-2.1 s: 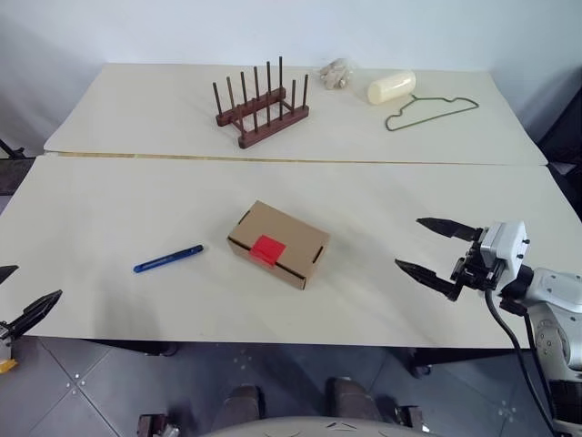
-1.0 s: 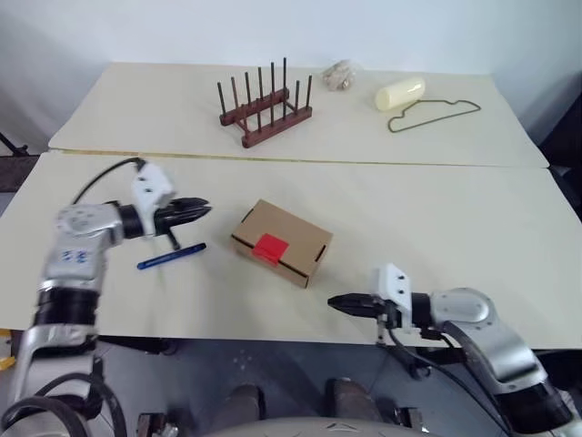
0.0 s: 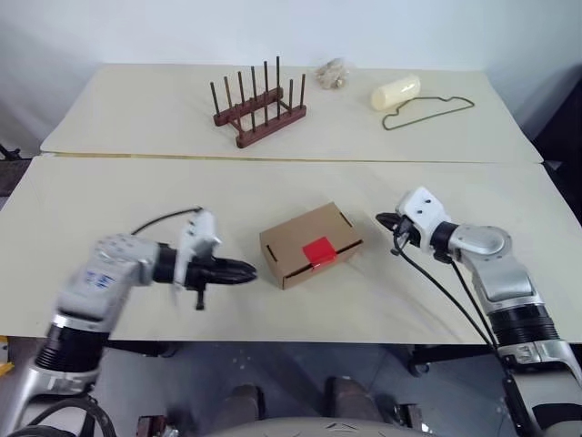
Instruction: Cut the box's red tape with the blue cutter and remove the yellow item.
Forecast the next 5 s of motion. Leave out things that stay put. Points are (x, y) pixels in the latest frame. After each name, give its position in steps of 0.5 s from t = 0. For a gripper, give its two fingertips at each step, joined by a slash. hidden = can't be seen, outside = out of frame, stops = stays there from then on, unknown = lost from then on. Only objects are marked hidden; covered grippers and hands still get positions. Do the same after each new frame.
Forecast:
cardboard box with red tape: (310, 245) (316, 245) (326, 245) (347, 246) (344, 251) (350, 252) (345, 251) (336, 251) (344, 252) (351, 252) (356, 252)
blue cutter: hidden (174, 256) hidden hidden (168, 259) (175, 257) (168, 259) (161, 265) (239, 292) (318, 320) (329, 316)
left gripper: (256, 269)/(256, 276) (258, 212)/(260, 217) (278, 231)/(280, 236) (276, 245)/(279, 251) (117, 249)/(136, 276) (13, 274)/(43, 302) (159, 241)/(174, 273) (150, 260)/(154, 275) (225, 291)/(224, 298) (301, 316)/(298, 324) (311, 312)/(309, 319)
right gripper: (376, 215)/(376, 218) (364, 259)/(364, 262) (355, 244)/(355, 247) (365, 211)/(365, 215) (391, 197)/(384, 230) (349, 214)/(347, 271) (372, 233)/(377, 299) (377, 237)/(378, 299) (372, 269)/(377, 326) (362, 307)/(370, 349) (344, 319)/(344, 324)

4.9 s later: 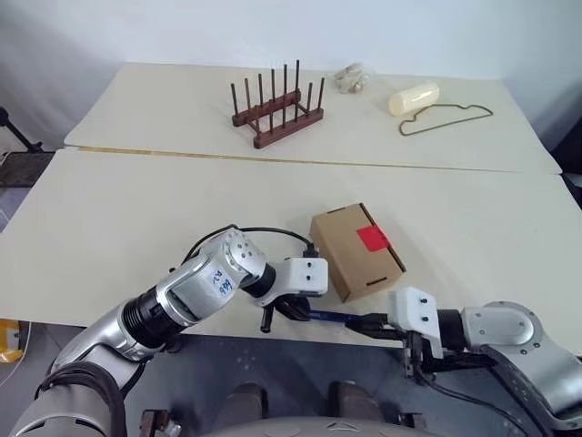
cardboard box with red tape: (356, 252) (356, 252) (354, 249) (346, 245) (346, 245) (346, 245) (342, 240) (343, 241) (345, 242) stops
blue cutter: (329, 317) (328, 314) (326, 310) (325, 312) (326, 312) (325, 312) (324, 312) (326, 297) (332, 283) (336, 282) (340, 281)
left gripper: (311, 312)/(309, 320) (310, 311)/(309, 319) (309, 309)/(307, 316) (310, 310)/(309, 317) (310, 310)/(309, 317) (309, 310)/(308, 317) (309, 310)/(308, 317) (312, 292)/(311, 300) (319, 277)/(317, 286) (327, 276)/(325, 285) (334, 276)/(332, 285)
right gripper: (346, 320)/(346, 325) (340, 313)/(340, 318) (337, 309)/(337, 313) (315, 309)/(315, 313) (350, 306)/(350, 310) (334, 308)/(334, 312) (312, 308)/(312, 312) (353, 292)/(348, 301) (368, 285)/(364, 290) (351, 283)/(347, 287) (339, 282)/(335, 287)

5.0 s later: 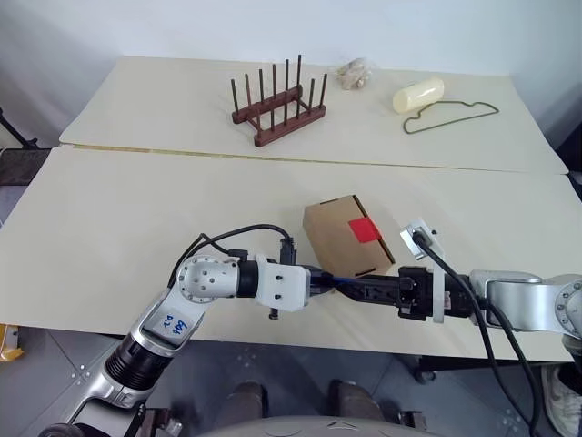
blue cutter: (340, 281) (359, 293) (378, 306) (421, 287) (433, 226) (422, 195) (409, 202) (403, 212) (398, 222) (405, 230) (415, 246)
left gripper: (334, 276)/(332, 285) (300, 256)/(301, 275) (267, 236)/(271, 265) (268, 226)/(271, 251) (313, 219)/(315, 230) (341, 214)/(341, 218) (343, 216)/(343, 220) (340, 219)/(340, 222) stops
right gripper: (339, 282)/(335, 287) (367, 292)/(363, 298) (395, 302)/(391, 309) (440, 283)/(436, 290) (446, 224)/(443, 229) (432, 194)/(428, 198) (417, 201)/(414, 205) (412, 212)/(408, 216) (406, 222)/(402, 227) (416, 236)/(410, 241) (426, 256)/(420, 261)

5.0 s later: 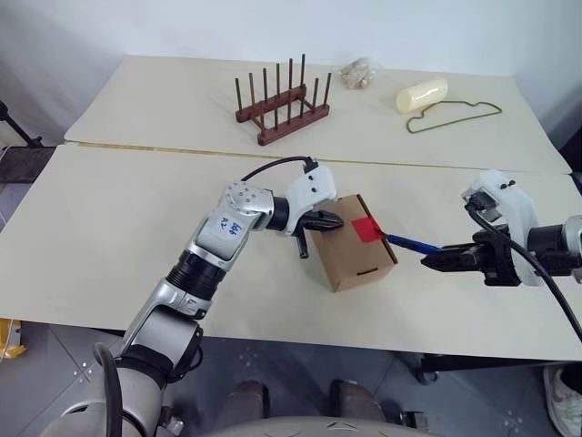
cardboard box with red tape: (351, 242) (349, 242) (347, 242) (341, 240) (340, 240) (339, 241) (331, 245) (325, 250) (324, 250) (326, 251) (329, 251)
blue cutter: (415, 246) (421, 269) (458, 217) (466, 220) (476, 220) hidden (475, 220) (477, 221) hidden (476, 219) (477, 221)
left gripper: (344, 221)/(344, 225) (344, 221)/(344, 225) (331, 221)/(331, 225) (282, 225)/(283, 229) (262, 240)/(263, 243) (278, 246)/(279, 249) (298, 251)/(300, 254) (292, 253)/(293, 256) (309, 219)/(309, 224) (327, 237)/(327, 240) (326, 242)/(326, 246)
right gripper: (426, 256)/(420, 261) (435, 280)/(428, 287) (475, 228)/(469, 235) (475, 228)/(467, 234) (486, 215)/(465, 227) (393, 216)/(392, 220) (364, 249)/(364, 253) (362, 259)/(359, 264) (384, 227)/(365, 239) (356, 239)/(342, 244) (371, 240)/(355, 248)

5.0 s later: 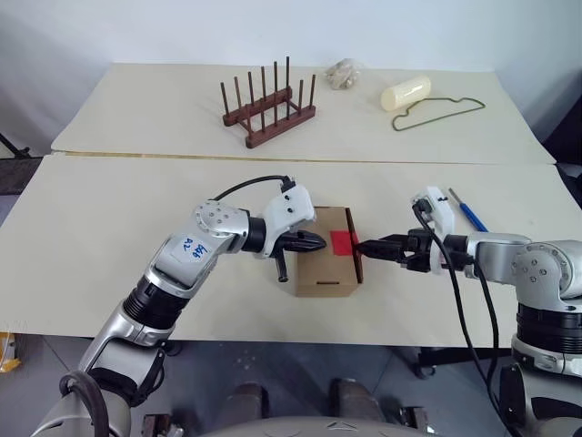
cardboard box with red tape: (329, 251) (329, 252) (335, 253) (337, 253) (335, 253) (335, 253) (335, 253) (330, 252) (330, 254) (334, 256) (406, 231)
blue cutter: (477, 221) (476, 223) (477, 224) (474, 225) (471, 225) (470, 223) (470, 223) (463, 222) (462, 224) (466, 229) (492, 228)
left gripper: (326, 242)/(326, 246) (324, 243)/(324, 247) (325, 244)/(325, 247) (323, 244)/(323, 248) (322, 246)/(322, 249) (320, 246)/(320, 249) (318, 246)/(318, 249) (314, 246)/(314, 249) (315, 248)/(315, 252) (321, 252)/(321, 256) (378, 234)/(378, 238)
right gripper: (371, 240)/(355, 248) (379, 230)/(356, 249) (386, 237)/(361, 253) (393, 241)/(366, 255) (391, 239)/(369, 253) (389, 235)/(384, 239) (367, 248)/(365, 251) (350, 253)/(347, 255) (347, 255)/(345, 258) (352, 259)/(349, 261) (425, 229)/(422, 234)

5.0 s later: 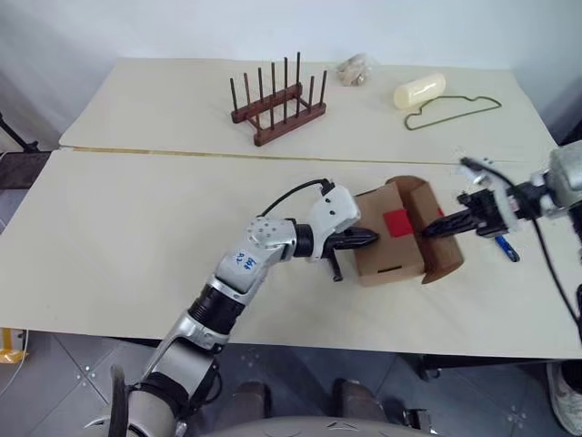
cardboard box with red tape: (406, 231) (430, 218) (428, 213) (425, 205) (422, 203) (426, 205) (429, 208) (429, 208) (419, 210) (398, 224) (389, 230)
blue cutter: (492, 228) (492, 227) (491, 226) (490, 226) (489, 226) (487, 226) (485, 226) (481, 225) (479, 223) (486, 225) (484, 223)
yellow toy: hidden hidden hidden hidden hidden hidden hidden hidden (378, 223) (356, 232) (343, 241)
left gripper: (378, 234)/(378, 238) (376, 229)/(377, 233) (392, 220)/(392, 224) (413, 214)/(414, 218) (423, 214)/(423, 219) (418, 215)/(418, 219) (412, 216)/(412, 220) (387, 217)/(388, 220) (351, 220)/(351, 224) (330, 238)/(331, 241) (277, 231)/(281, 247)
right gripper: (425, 229)/(422, 234) (448, 207)/(446, 212) (445, 196)/(442, 204) (440, 182)/(437, 193) (438, 178)/(436, 191) (448, 180)/(446, 194) (457, 182)/(455, 198) (464, 184)/(462, 201) (461, 185)/(457, 204) (441, 196)/(431, 220) (410, 219)/(405, 224)

